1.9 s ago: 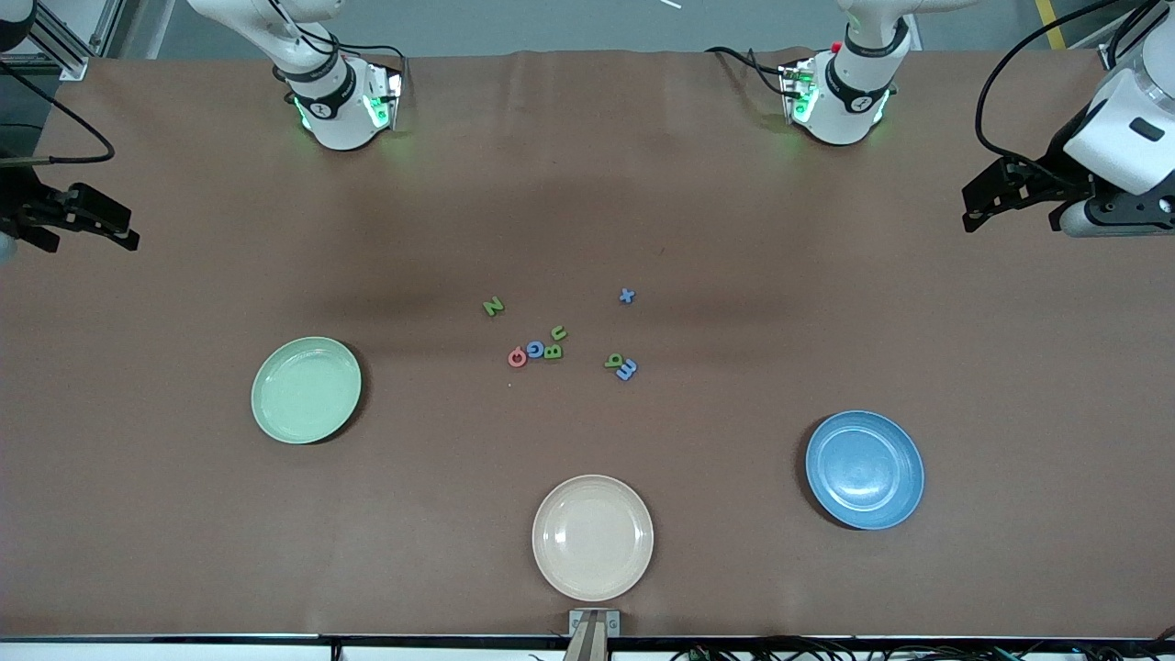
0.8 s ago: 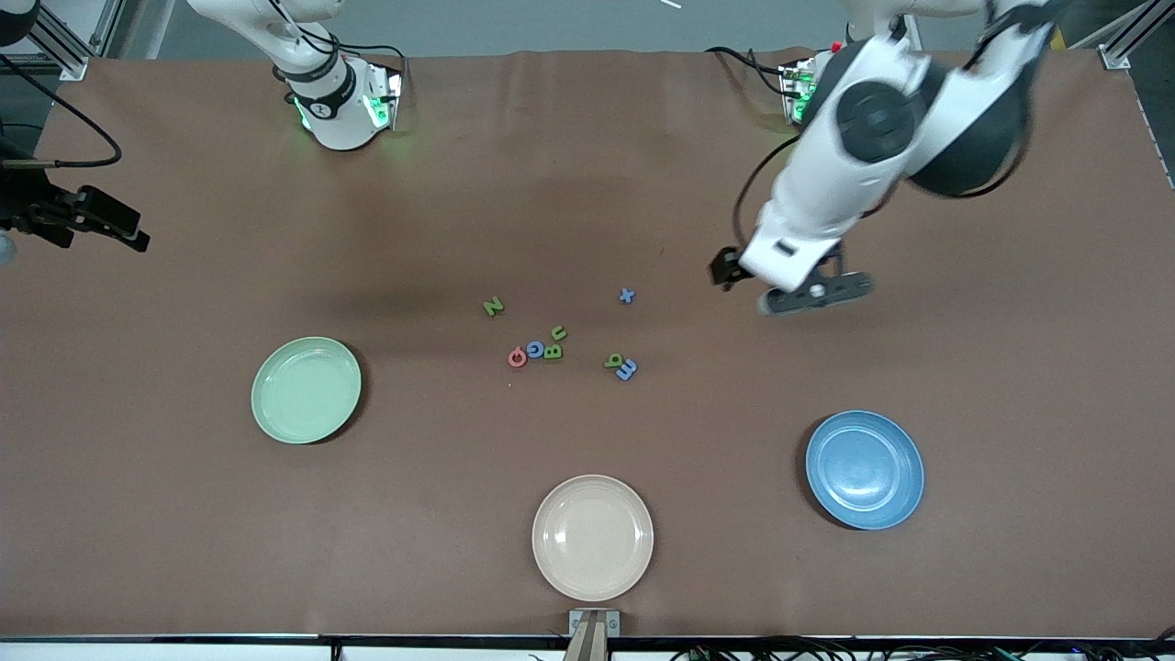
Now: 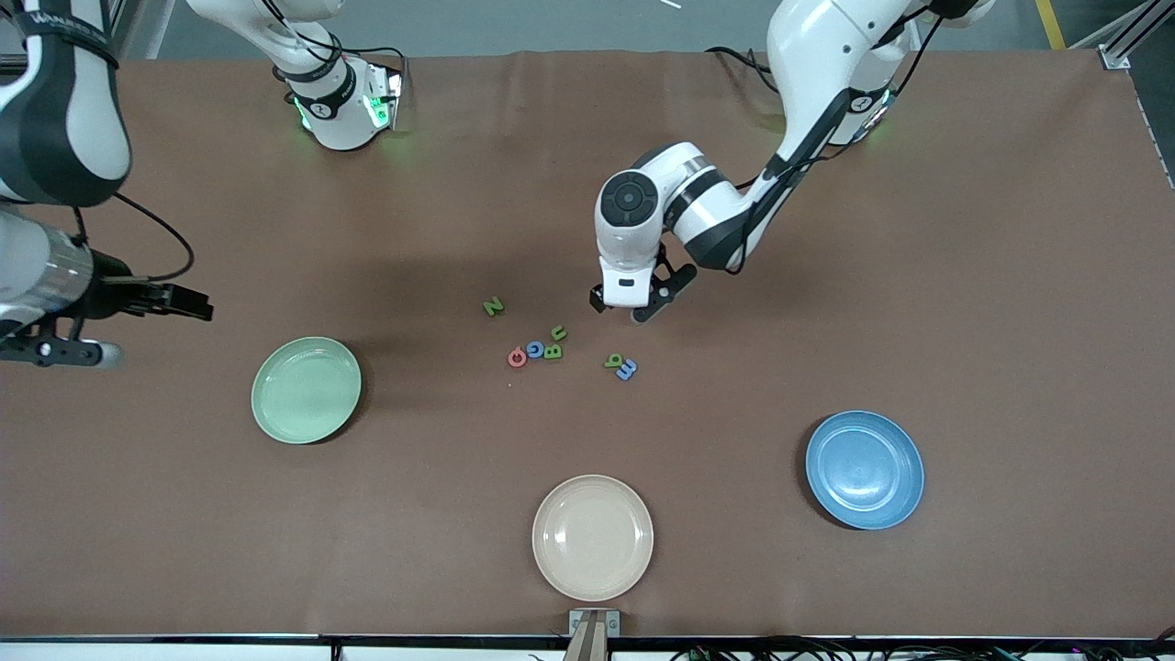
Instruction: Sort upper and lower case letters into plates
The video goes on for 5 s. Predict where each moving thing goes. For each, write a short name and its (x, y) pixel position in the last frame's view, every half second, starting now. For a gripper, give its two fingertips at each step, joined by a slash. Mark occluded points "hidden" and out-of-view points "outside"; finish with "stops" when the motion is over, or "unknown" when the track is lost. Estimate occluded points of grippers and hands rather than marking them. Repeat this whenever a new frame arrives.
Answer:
green letter N: (492, 307) (492, 307) (492, 307) (492, 307) (492, 307) (492, 307) (492, 307) (492, 307) (492, 307) hidden (324, 377)
blue letter x: hidden (626, 296) (626, 296) hidden hidden hidden hidden hidden (861, 439) stops
robot's left gripper: (608, 303)/(643, 271) (613, 301)/(634, 268) (614, 303)/(630, 275) (618, 304)/(629, 286) (643, 322)/(649, 311) (761, 400)/(769, 389) (863, 436)/(874, 426) (831, 455)/(863, 430) (703, 418)/(745, 395) (629, 387)/(665, 361) (615, 379)/(642, 352)
robot's right gripper: (151, 310)/(212, 314) (251, 290)/(305, 312) (370, 276)/(414, 308) (431, 271)/(467, 303) (467, 275)/(499, 306) (474, 295)/(503, 324) (479, 300)/(501, 322) (488, 306)/(499, 317) (447, 317)/(459, 328) (302, 375)/(316, 383) (311, 377)/(326, 383)

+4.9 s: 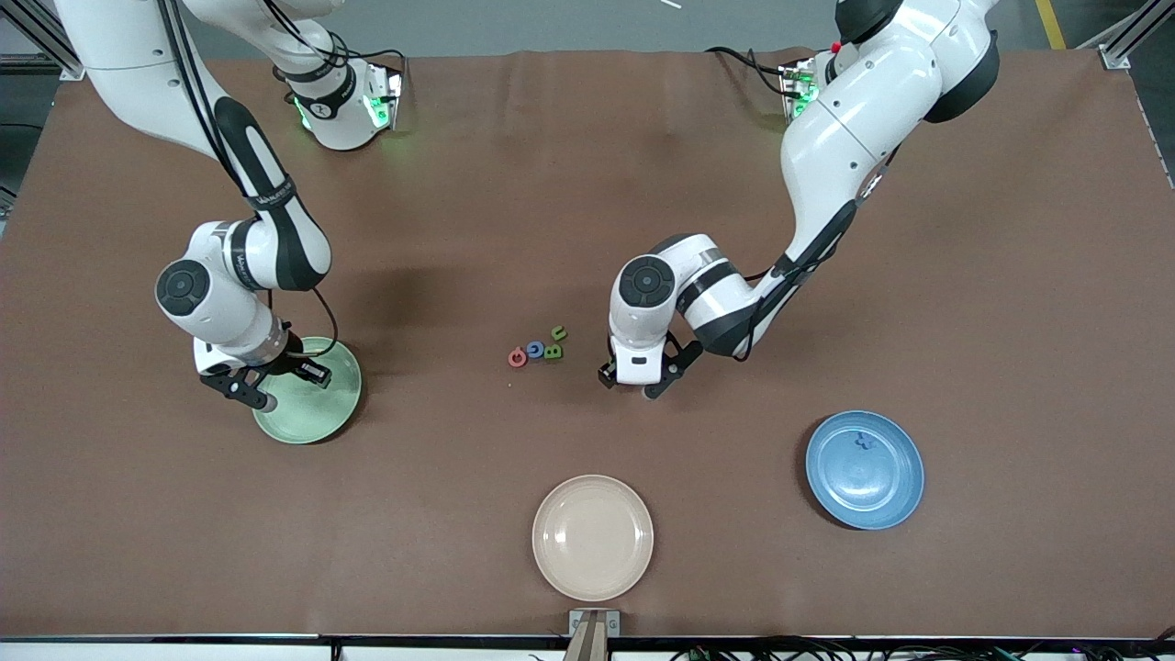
robot's left gripper: (616, 380)/(643, 353) (616, 374)/(634, 355) (654, 405)/(667, 390) (787, 453)/(803, 439) (859, 460)/(882, 444) (774, 454)/(813, 424) (658, 401)/(685, 367) (624, 373)/(633, 338) (614, 367)/(619, 336) stops
robot's right gripper: (311, 377)/(325, 383) (302, 372)/(333, 386) (307, 371)/(346, 389) (398, 366)/(431, 396) (470, 362)/(495, 397) (489, 355)/(511, 389) (507, 347)/(526, 375) (516, 352)/(525, 366) (492, 360)/(503, 373) (376, 372)/(389, 383) (312, 360)/(327, 368)

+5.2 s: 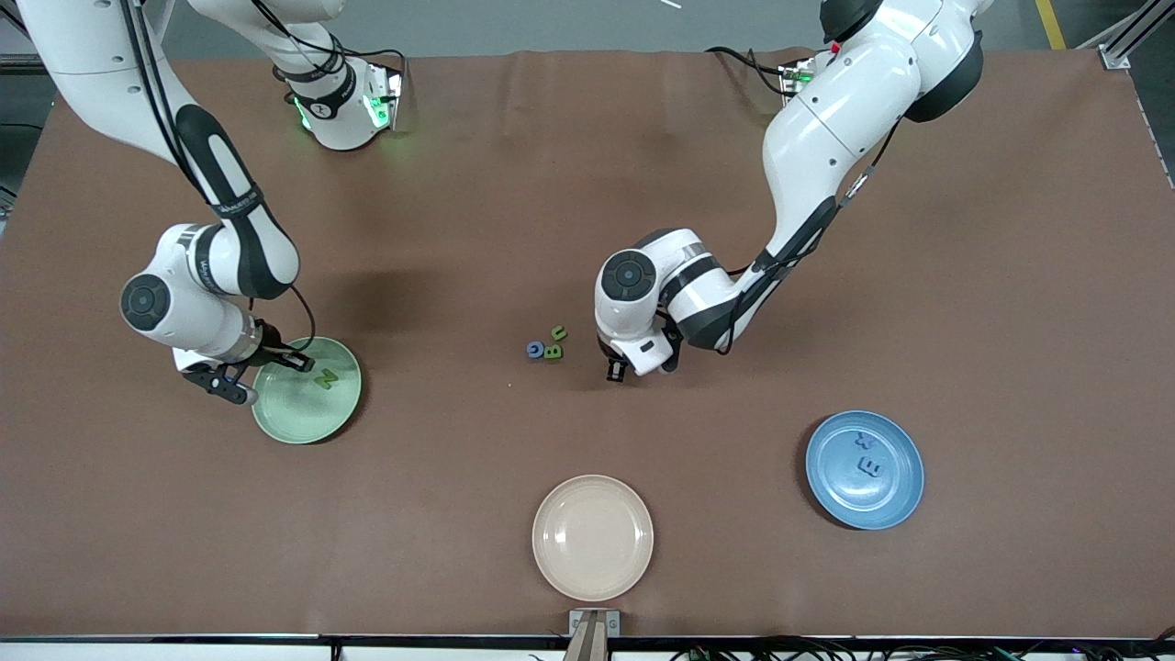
robot's left gripper: (617, 373)/(621, 345) (615, 368)/(618, 357) (686, 418)/(691, 406) (825, 450)/(833, 440) (864, 452)/(882, 435) (770, 437)/(804, 400) (675, 397)/(699, 362) (620, 372)/(629, 334) (610, 362)/(612, 324) (606, 355)/(604, 317) (596, 343)/(590, 307)
robot's right gripper: (295, 358)/(310, 365) (293, 358)/(308, 365) (289, 359)/(314, 370) (337, 357)/(374, 381) (453, 340)/(485, 373) (501, 333)/(525, 368) (511, 332)/(534, 366) (518, 336)/(537, 363) (526, 339)/(540, 359) (534, 343)/(543, 357) (491, 367)/(501, 380)

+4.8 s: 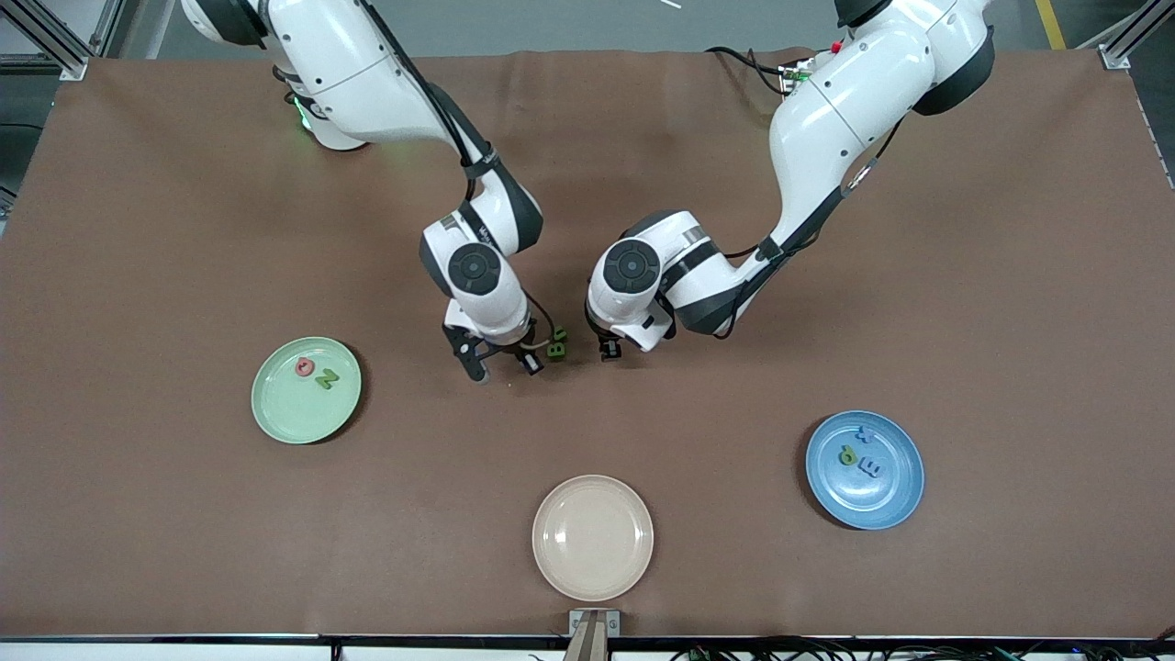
green letter u: (558, 332) (558, 332) (558, 332) (558, 332) (558, 332) (559, 333) (560, 334) hidden hidden hidden (852, 430)
robot's left gripper: (604, 349)/(599, 311) (588, 338)/(581, 304) (580, 345)/(574, 313) (574, 341)/(568, 309) (564, 341)/(559, 310) (561, 338)/(558, 318) (566, 345)/(564, 332) (636, 376)/(636, 362) (771, 442)/(773, 427) (851, 451)/(855, 437) (867, 463)/(884, 429)
robot's right gripper: (525, 351)/(534, 364) (433, 384)/(445, 396) (318, 390)/(332, 400) (282, 386)/(297, 394) (289, 388)/(303, 396) (290, 386)/(314, 398) (372, 372)/(406, 400) (466, 350)/(493, 387) (518, 327)/(538, 367) (543, 320)/(560, 359) (553, 329)/(567, 361)

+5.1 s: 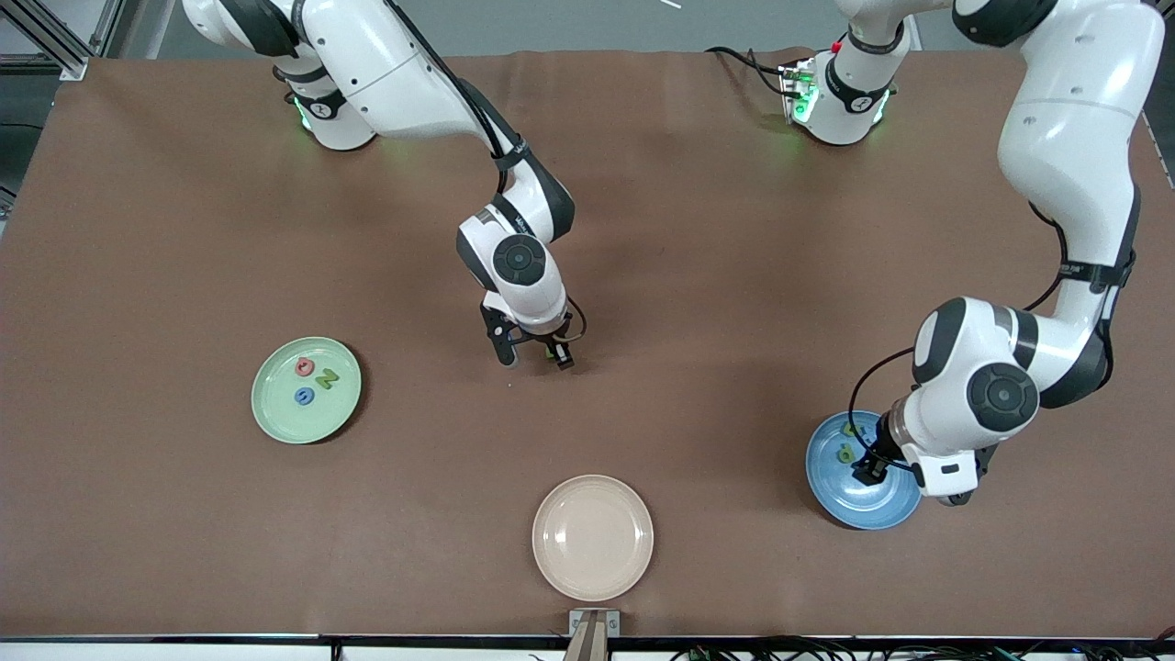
green letter B: (554, 351) hidden hidden hidden hidden (325, 404) stops
robot's left gripper: (861, 467)/(882, 429) (903, 426)/(955, 390) (940, 347)/(1017, 329) (1003, 256)/(1083, 243) (984, 228)/(1064, 217) (977, 227)/(1055, 218) (977, 234)/(1056, 226) (970, 246)/(1047, 239) stops
robot's right gripper: (553, 330)/(566, 360) (550, 349)/(556, 360) (462, 375)/(471, 387) (329, 386)/(340, 395) (294, 399)/(305, 407) (315, 397)/(327, 404) (311, 393)/(337, 409) (263, 385)/(313, 398) (149, 357)/(211, 364) (137, 364)/(201, 370) (139, 371)/(204, 375)

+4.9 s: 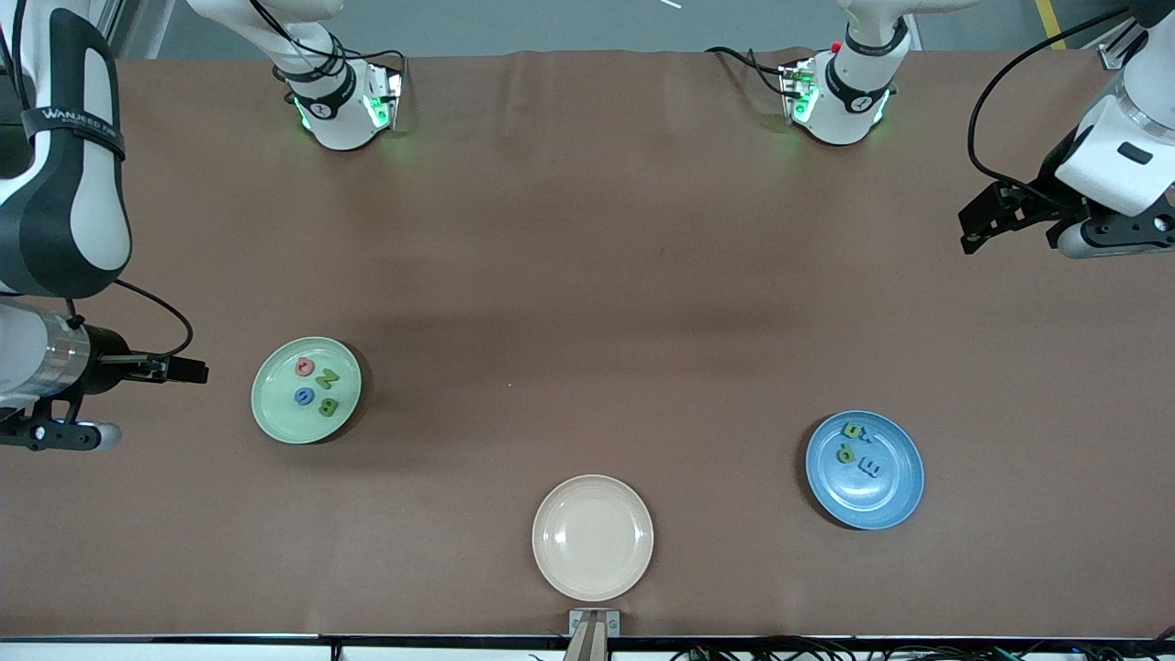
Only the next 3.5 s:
robot's right gripper: (139, 370)/(204, 375) (127, 360)/(195, 363) (112, 300)/(182, 303) (100, 247)/(171, 250) (101, 225)/(172, 228) (93, 221)/(165, 221) (91, 234)/(162, 234) (93, 243)/(164, 242)

